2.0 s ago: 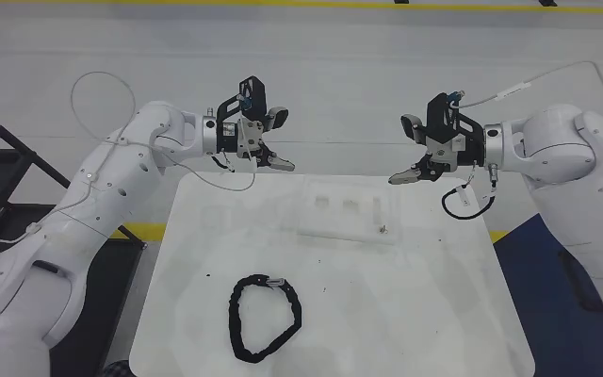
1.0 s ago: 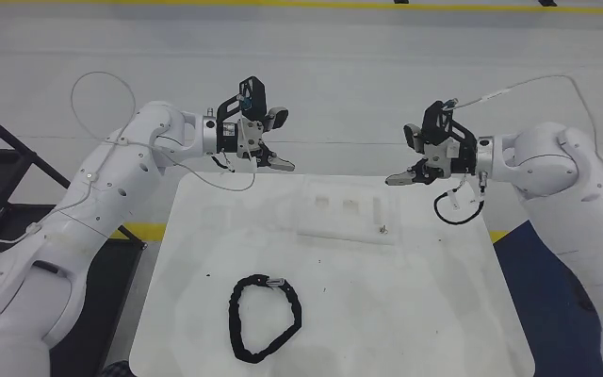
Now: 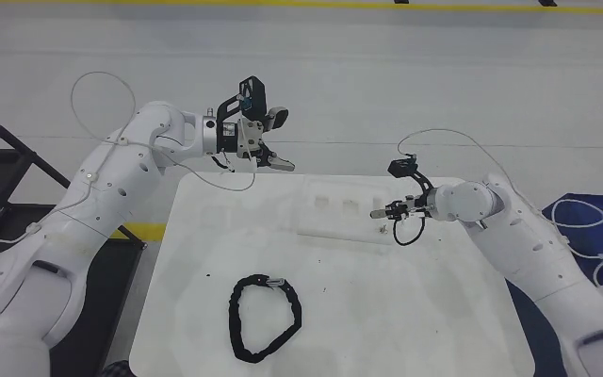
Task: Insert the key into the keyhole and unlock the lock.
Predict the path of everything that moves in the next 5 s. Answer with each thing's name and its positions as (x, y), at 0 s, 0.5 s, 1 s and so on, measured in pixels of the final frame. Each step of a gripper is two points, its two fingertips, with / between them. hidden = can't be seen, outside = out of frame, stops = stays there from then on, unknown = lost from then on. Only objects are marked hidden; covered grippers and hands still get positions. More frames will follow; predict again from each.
small silver key: (383, 229) (383, 229) (383, 229) (383, 229) hidden hidden hidden hidden (382, 212) (379, 208) (385, 202)
right gripper: (370, 215)/(380, 210) (365, 217)/(375, 216) (363, 218)/(373, 218) (357, 226)/(369, 225) (370, 227)/(380, 224) (380, 227)/(383, 224) (382, 226)/(385, 223) (382, 223)/(385, 220) (380, 213)/(383, 210) (379, 207)/(382, 203) (385, 201)/(388, 198)

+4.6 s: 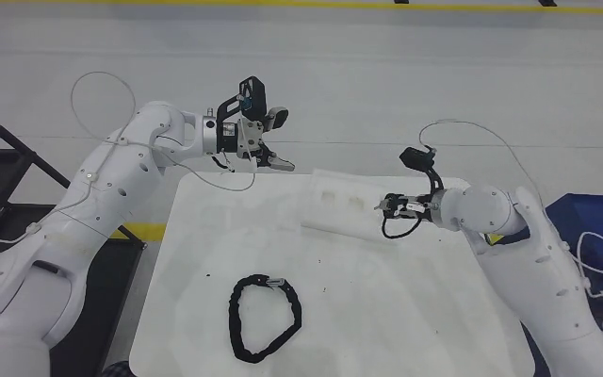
small silver key: (379, 206) (387, 201) (395, 195) stops
left gripper: (294, 169)/(286, 111) (294, 169)/(286, 111) (294, 169)/(286, 111) (298, 191)/(293, 135) (287, 247)/(294, 194) (280, 284)/(290, 232) (277, 291)/(287, 240) (269, 296)/(277, 245) (269, 302)/(275, 253) (276, 291)/(280, 254) (285, 276)/(285, 253)
right gripper: (379, 205)/(382, 202) (387, 200)/(389, 197) (395, 195)/(397, 193) stops

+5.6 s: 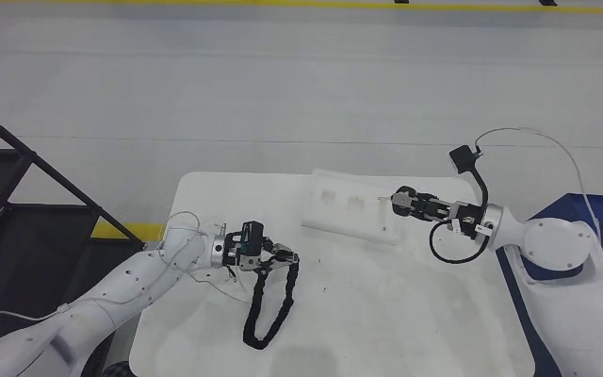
small silver key: (392, 198) (384, 204) (377, 209) (375, 211) (368, 217) (360, 223) stops
black chain lock: (271, 300) (302, 271) (327, 248) (326, 244) (330, 244) (335, 244) (335, 239) (335, 238) (337, 241) stops
left gripper: (295, 258)/(292, 252) (321, 243)/(319, 235) (341, 230)/(340, 222) (340, 230)/(340, 222) (345, 228)/(344, 220) (351, 226)/(349, 218) (351, 225)/(347, 216) (350, 224)/(346, 216) (351, 227)/(348, 218) stops
right gripper: (391, 198)/(394, 196) (382, 204)/(385, 202) (375, 209)/(378, 207) (373, 211)/(376, 209) (365, 217)/(370, 214) (357, 223)/(362, 221) stops

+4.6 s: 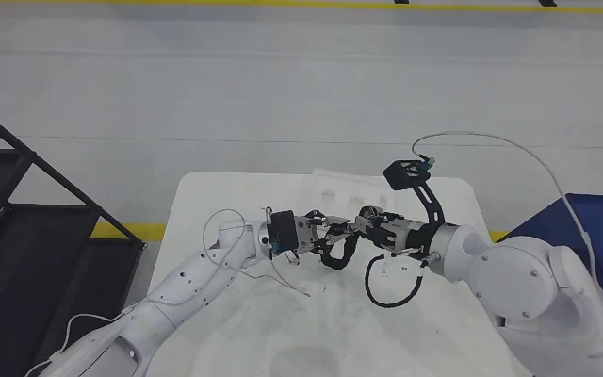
small silver key: (357, 224) (356, 224) (355, 223) (356, 224) (357, 220) (355, 212) (357, 220) (355, 224) (356, 230) (358, 233) (359, 235)
black chain lock: (338, 244) (338, 245) (339, 247) (336, 252) (333, 251) (330, 243) (331, 253) (331, 253) (331, 251) (332, 254) (333, 258)
left gripper: (352, 231)/(351, 222) (353, 230)/(351, 222) (353, 229)/(351, 221) (352, 231)/(350, 223) (350, 229)/(348, 220) (348, 224)/(344, 213) (352, 231)/(346, 220) (351, 234)/(347, 222) (352, 238)/(348, 225) (353, 242)/(349, 228) (354, 245)/(350, 231)
right gripper: (355, 222)/(359, 220) (353, 222)/(358, 219) (351, 223)/(357, 219) (344, 239)/(357, 220) (342, 255)/(357, 217) (348, 266)/(357, 209) (353, 267)/(375, 196) (345, 277)/(364, 203) (353, 267)/(367, 194) (357, 250)/(363, 216) (360, 237)/(361, 233)

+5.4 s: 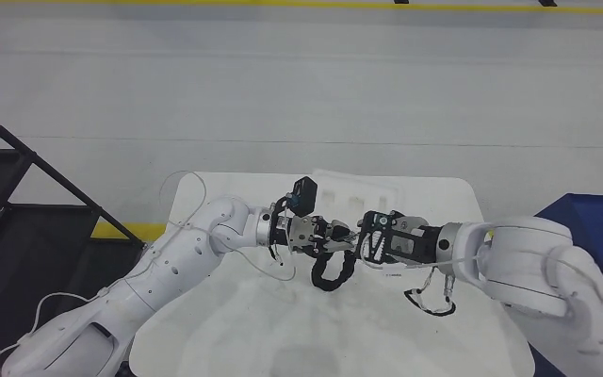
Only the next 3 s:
small silver key: (359, 235) (358, 233) (351, 235) (335, 252) (333, 265) stops
black chain lock: (334, 259) (345, 269) (338, 270) (330, 274) stops
left gripper: (354, 246)/(350, 231) (349, 246)/(347, 232) (337, 246)/(336, 234) (322, 257)/(324, 244) (319, 268)/(322, 235) (307, 215)/(306, 170) (294, 162)/(289, 104)
right gripper: (359, 237)/(360, 233) (357, 238)/(361, 226) (351, 251)/(373, 201) (351, 263)/(382, 199) (351, 261)/(380, 202) (366, 220)/(390, 158) (381, 180)/(400, 114)

